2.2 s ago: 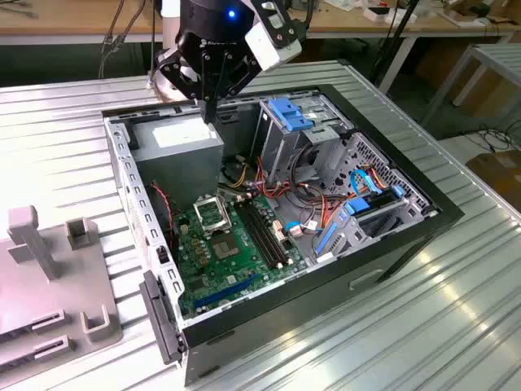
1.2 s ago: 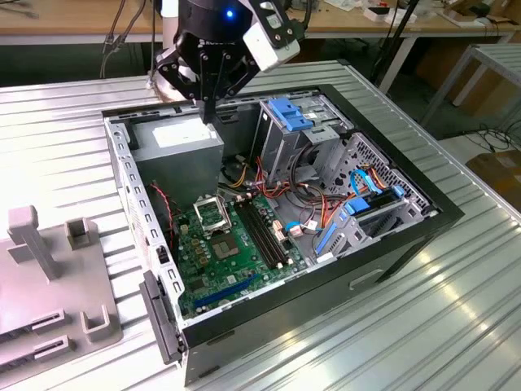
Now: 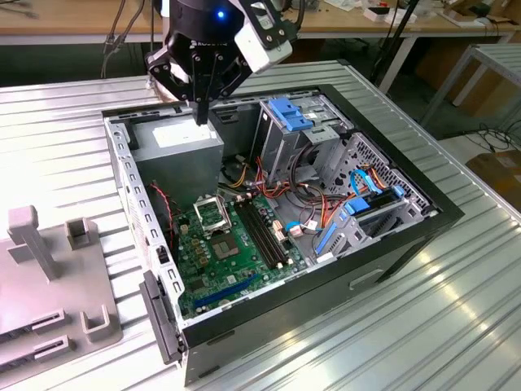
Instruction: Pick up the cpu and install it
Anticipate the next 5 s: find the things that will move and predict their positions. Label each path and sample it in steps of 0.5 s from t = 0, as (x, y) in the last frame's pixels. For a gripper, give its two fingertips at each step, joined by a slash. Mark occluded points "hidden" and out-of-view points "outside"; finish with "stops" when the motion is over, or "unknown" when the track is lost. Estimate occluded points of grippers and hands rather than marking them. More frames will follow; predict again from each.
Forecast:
gripper: (200, 120)/(200, 120) (198, 121)/(198, 121) (196, 121)/(196, 121) (194, 122)/(194, 122) (193, 122)/(192, 122) (191, 123)/(191, 123) (189, 123)/(189, 123) (188, 124)/(188, 124) (187, 124)/(186, 124) stops

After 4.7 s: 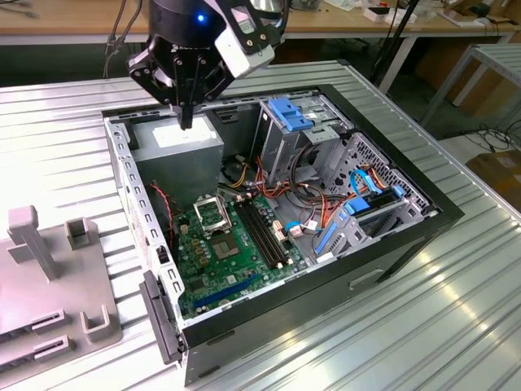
gripper: (185, 125)/(184, 125) (183, 125)/(183, 125) (182, 125)/(181, 125) (180, 126)/(180, 126) (178, 126)/(178, 126) (177, 127)/(176, 127) (175, 127)/(174, 127) (172, 128)/(172, 128) (170, 128)/(169, 128) stops

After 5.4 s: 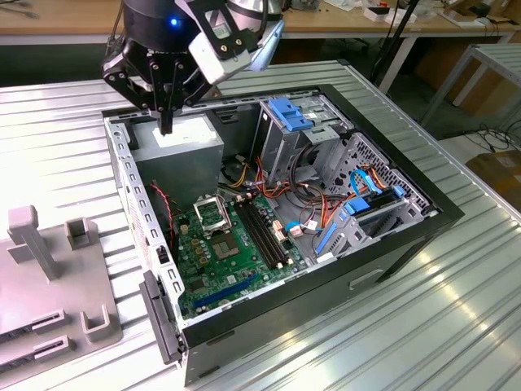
gripper: (165, 130)/(165, 130) (164, 130)/(163, 130) (162, 130)/(161, 130) (159, 131)/(159, 131) (158, 131)/(157, 132) (156, 132)/(155, 132) (154, 132)/(154, 132) (152, 133)/(152, 133) (149, 134)/(149, 134) (147, 134)/(147, 134) (144, 135)/(143, 135)

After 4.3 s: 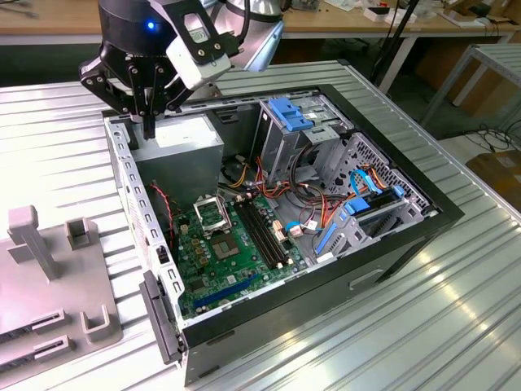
gripper: (148, 134)/(148, 134) (146, 134)/(145, 134) (142, 135)/(141, 135) (138, 136)/(137, 136) (122, 140)/(122, 140) (111, 142)/(110, 143) (100, 145)/(100, 145) (90, 147)/(90, 147) (83, 149)/(82, 149) (73, 151)/(73, 151) (65, 153)/(64, 153)

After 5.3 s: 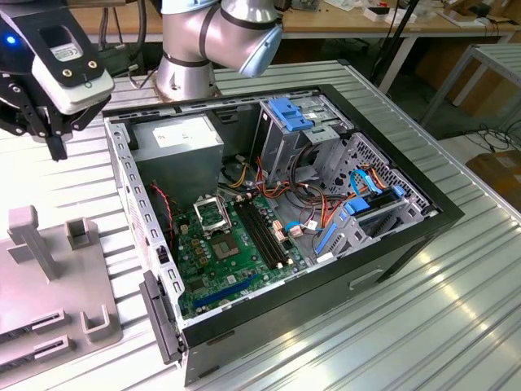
gripper: (59, 155)/(58, 155) (46, 158)/(45, 158) (38, 160)/(38, 160) (32, 161)/(32, 162) (20, 164)/(20, 164) (6, 167)/(5, 167) outside outside outside outside outside

